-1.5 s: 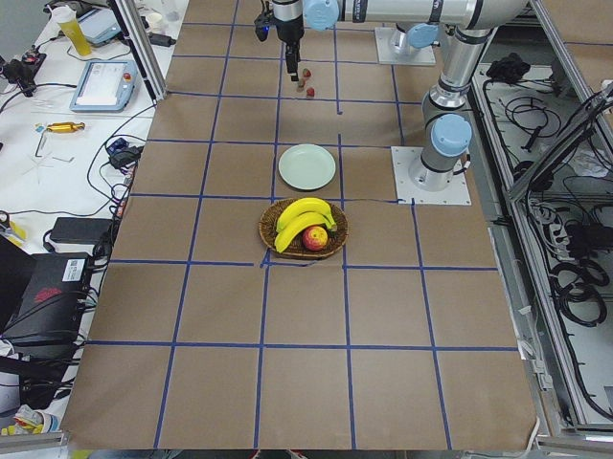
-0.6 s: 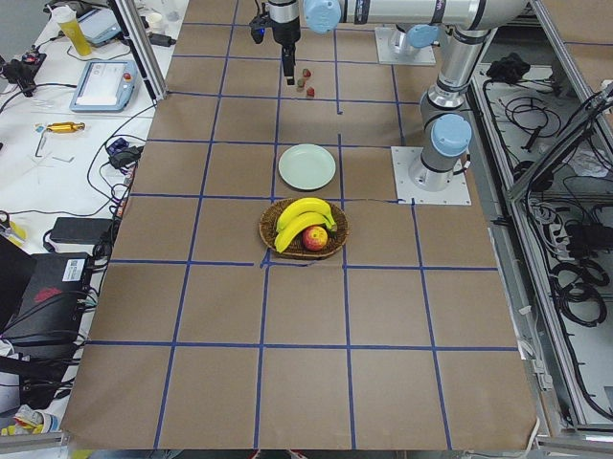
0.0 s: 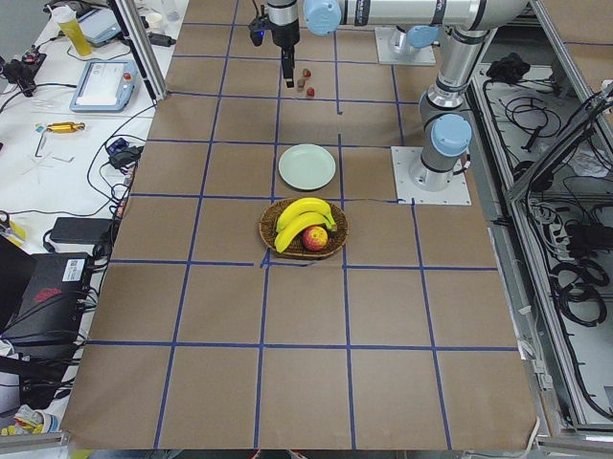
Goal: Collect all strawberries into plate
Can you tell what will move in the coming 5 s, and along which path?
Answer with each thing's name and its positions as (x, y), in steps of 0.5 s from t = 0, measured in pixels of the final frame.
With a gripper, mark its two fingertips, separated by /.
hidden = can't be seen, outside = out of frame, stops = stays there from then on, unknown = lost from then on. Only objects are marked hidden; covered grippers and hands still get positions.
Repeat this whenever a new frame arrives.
robot's left gripper: (291, 88)/(291, 71) (290, 90)/(290, 72) (289, 90)/(290, 73) (288, 91)/(289, 74) (287, 94)/(288, 77) (288, 98)/(289, 81) (288, 99)/(289, 82) (288, 100)/(289, 82) (287, 103)/(288, 86) (286, 108)/(286, 90) (285, 110)/(285, 92)
robot's right gripper: (298, 0)/outside (298, 3)/outside (299, 12)/outside (296, 31)/(293, 19) (299, 58)/(297, 46) (308, 70)/(305, 59) (311, 75)/(309, 64) (309, 77)/(307, 67) (307, 74)/(307, 70) (295, 60)/(294, 55) (293, 70)/(291, 65)

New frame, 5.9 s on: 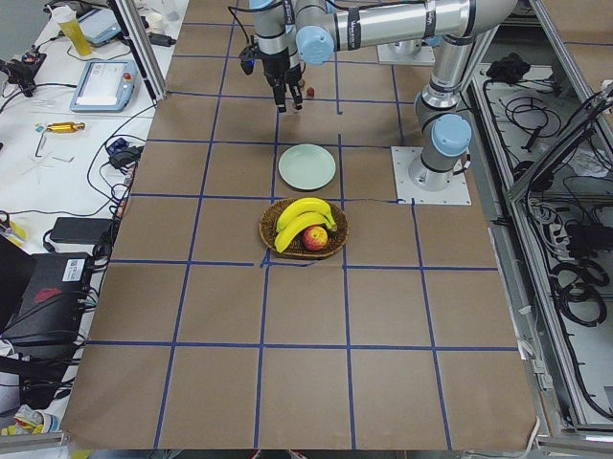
robot's left gripper: (283, 113)/(283, 95) (284, 115)/(284, 97) (284, 119)/(283, 100) (287, 122)/(287, 104) (288, 123)/(288, 105) (288, 124)/(288, 105) (290, 124)/(290, 105) stops
robot's right gripper: (300, 110)/(298, 105) (301, 108)/(296, 97) (293, 78)/(288, 64) (289, 67)/(286, 53) (293, 78)/(293, 63) (297, 83)/(298, 68) (296, 86)/(301, 71) (295, 87)/(303, 72) (296, 87)/(305, 73) (300, 88)/(309, 76) (302, 86)/(305, 81)

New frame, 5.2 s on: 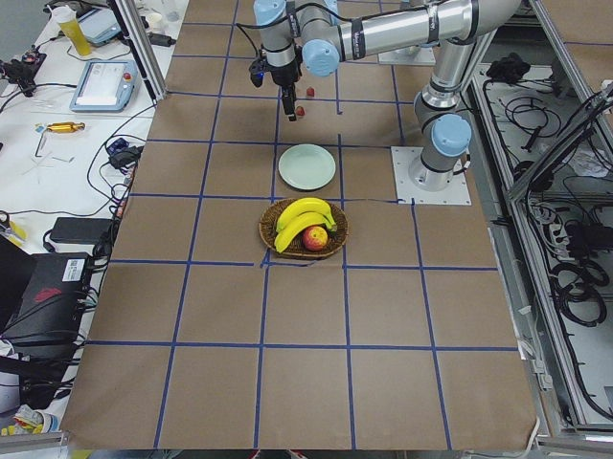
robot's right gripper: (296, 82)/(300, 76) (287, 71)/(290, 66) (292, 86)/(293, 81) (302, 97)/(302, 92) (312, 100)/(311, 95) (317, 105)/(316, 100) (318, 107)/(316, 102) (317, 109)/(314, 99) (311, 97)/(307, 84) (307, 87)/(299, 73) (314, 92)/(305, 79)

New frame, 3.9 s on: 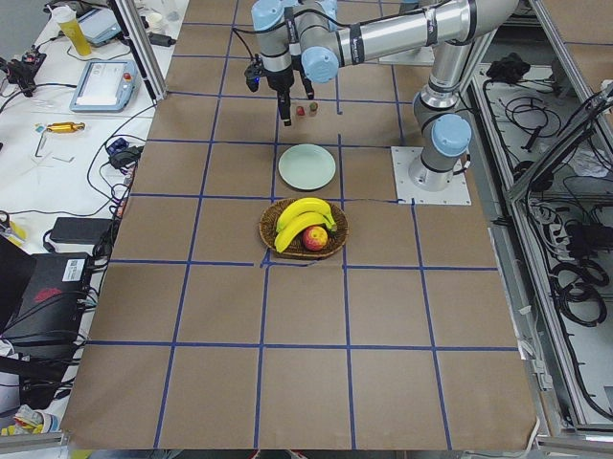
red strawberry: (310, 92) (310, 92) (310, 92) (310, 92) hidden hidden hidden hidden hidden (306, 123) (306, 125)
robot's right gripper: (313, 102)/(310, 89) (307, 88)/(299, 74) (312, 91)/(303, 78) (316, 95)/(308, 83) (314, 95)/(309, 88) (310, 92)/(306, 87) (297, 84)/(294, 79) (307, 102)/(303, 98) (310, 119)/(306, 114) (310, 127)/(306, 122) (310, 127)/(304, 120)

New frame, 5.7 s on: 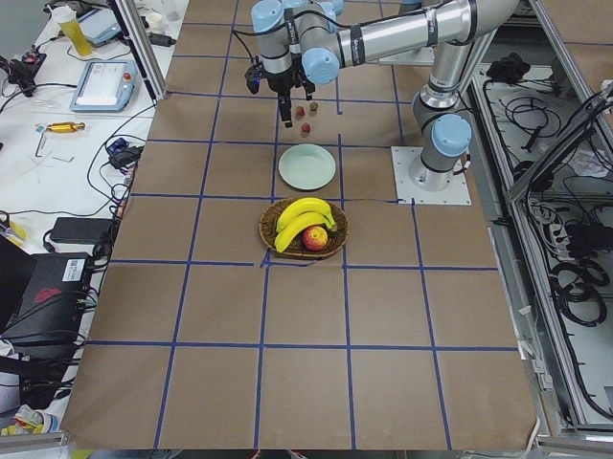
robot's left gripper: (289, 128)/(288, 109) (288, 127)/(287, 109) (287, 125)/(286, 106) (287, 115)/(286, 98) (291, 106)/(289, 90) (299, 109)/(298, 92) (299, 120)/(300, 102) (301, 129)/(304, 112) (305, 132)/(308, 118) (307, 132)/(309, 120) (302, 129)/(303, 123)
robot's right gripper: (310, 104)/(299, 92) (306, 70)/(297, 56) (301, 34)/(296, 20) (296, 16)/(294, 2) (293, 6)/outside stops

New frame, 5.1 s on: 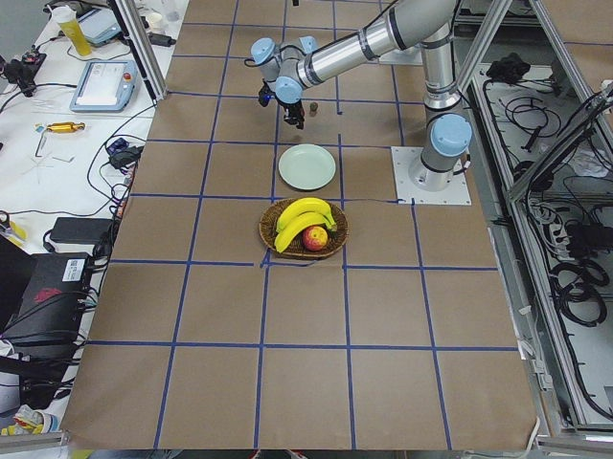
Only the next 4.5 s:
red strawberry: (300, 123) (297, 145) (296, 162) (298, 170) (299, 176) (300, 180) stops
robot's left gripper: (299, 127)/(300, 122) (291, 138)/(294, 133) (298, 169)/(301, 163) (300, 178)/(303, 172) (296, 175)/(301, 164) (284, 149)/(290, 132) (289, 121)/(289, 104) (291, 116)/(289, 98) (296, 117)/(292, 100) (298, 117)/(294, 101)

